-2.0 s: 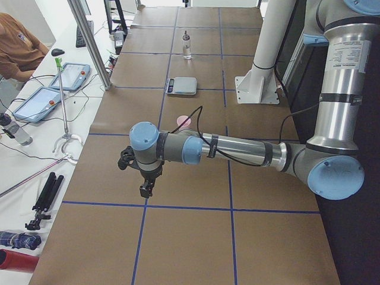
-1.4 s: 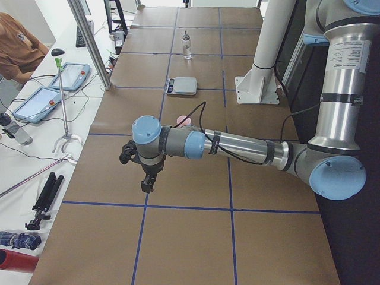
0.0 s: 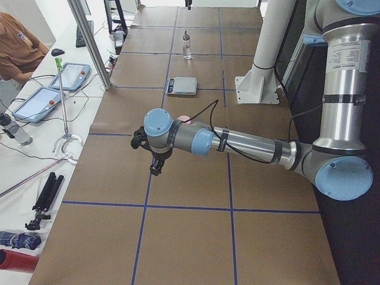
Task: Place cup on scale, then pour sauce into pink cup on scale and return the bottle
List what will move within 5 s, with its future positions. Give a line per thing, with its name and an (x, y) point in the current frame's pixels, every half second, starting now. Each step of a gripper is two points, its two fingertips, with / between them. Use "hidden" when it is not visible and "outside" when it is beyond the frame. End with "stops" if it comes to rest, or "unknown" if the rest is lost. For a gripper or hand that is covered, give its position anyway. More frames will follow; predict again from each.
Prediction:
pink cup: (184, 124) (184, 124) (184, 124) (184, 124) (184, 124) (184, 124) (184, 124) (184, 110) (185, 97) (184, 85) (184, 78)
robot's left gripper: (159, 172)/(169, 155) (177, 140)/(183, 126) (179, 125)/(184, 113) (178, 127)/(182, 116) (178, 131)/(183, 121) (180, 131)/(183, 123) (181, 131)/(184, 124) (183, 125)/(184, 125) (183, 107)/(183, 107) (185, 87)/(185, 87) (184, 81)/(184, 80)

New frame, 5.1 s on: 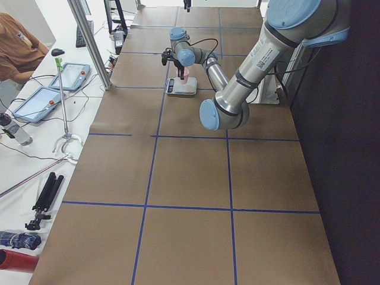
robot's left gripper: (183, 80)/(183, 79) (184, 80)/(184, 80) (184, 81)/(184, 80) (183, 80)/(184, 75) (179, 81)/(181, 74) (176, 85)/(178, 78) (175, 87)/(177, 79) (169, 96)/(173, 89) (156, 117)/(162, 109) (146, 137)/(154, 129) (145, 146)/(154, 138)
robot's right gripper: (186, 9)/(183, 6) (186, 9)/(183, 6) (186, 9)/(183, 6) (186, 10)/(183, 8) (184, 17)/(182, 15) (192, 25)/(190, 24) (199, 36)/(197, 33) (199, 44)/(197, 40) (195, 45)/(194, 40) (193, 45)/(192, 40) (190, 47)/(189, 41)

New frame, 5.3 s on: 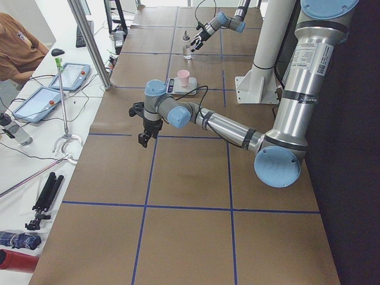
robot's right gripper: (190, 48)/(189, 42) (189, 51)/(188, 44) (187, 51)/(187, 45) (186, 51)/(186, 45) (185, 51)/(184, 45) (184, 50)/(184, 44) (184, 50)/(183, 43) (182, 49)/(182, 44) (182, 48)/(181, 43) (178, 51)/(178, 45) (178, 53)/(178, 46)

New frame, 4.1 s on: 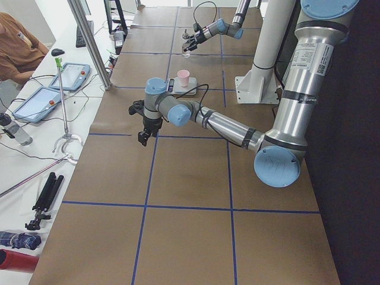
clear glass sauce bottle: (186, 45) (185, 48) (184, 50) (184, 53) (185, 55) (186, 57) (187, 56) (185, 59) (184, 58) stops
robot's right gripper: (182, 48)/(181, 42) (178, 52)/(178, 45) (178, 53)/(178, 46) (181, 57)/(180, 49) (182, 60)/(181, 52) (183, 60)/(182, 52) (184, 59)/(182, 50) (183, 61)/(180, 52) (182, 59)/(178, 50) (181, 57)/(177, 49) (180, 55)/(176, 48)

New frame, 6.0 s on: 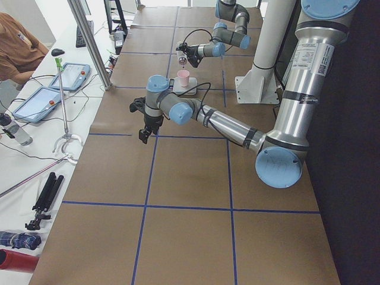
clear glass sauce bottle: (182, 56) (182, 55) (182, 55) (182, 55) (181, 55) (181, 55) (181, 56) (180, 54) (180, 51) (180, 48) (180, 43)
robot's right gripper: (180, 53)/(175, 47) (179, 52)/(174, 46) (179, 51)/(174, 46) (180, 51)/(174, 46) (179, 51)/(174, 46) (179, 52)/(174, 46) (179, 55)/(174, 48) (179, 54)/(175, 46) (179, 53)/(175, 44) (177, 51)/(176, 44) (176, 45)/(177, 40)

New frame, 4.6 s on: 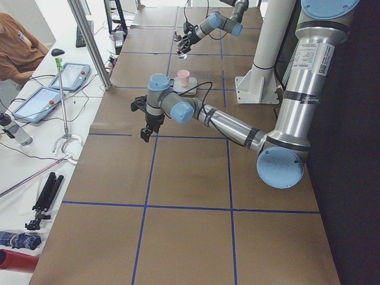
robot's right gripper: (176, 50)/(176, 44) (176, 44)/(177, 39) (176, 42)/(178, 38) (178, 43)/(179, 38) (179, 44)/(180, 39) (179, 46)/(180, 41) (179, 46)/(181, 42) stops

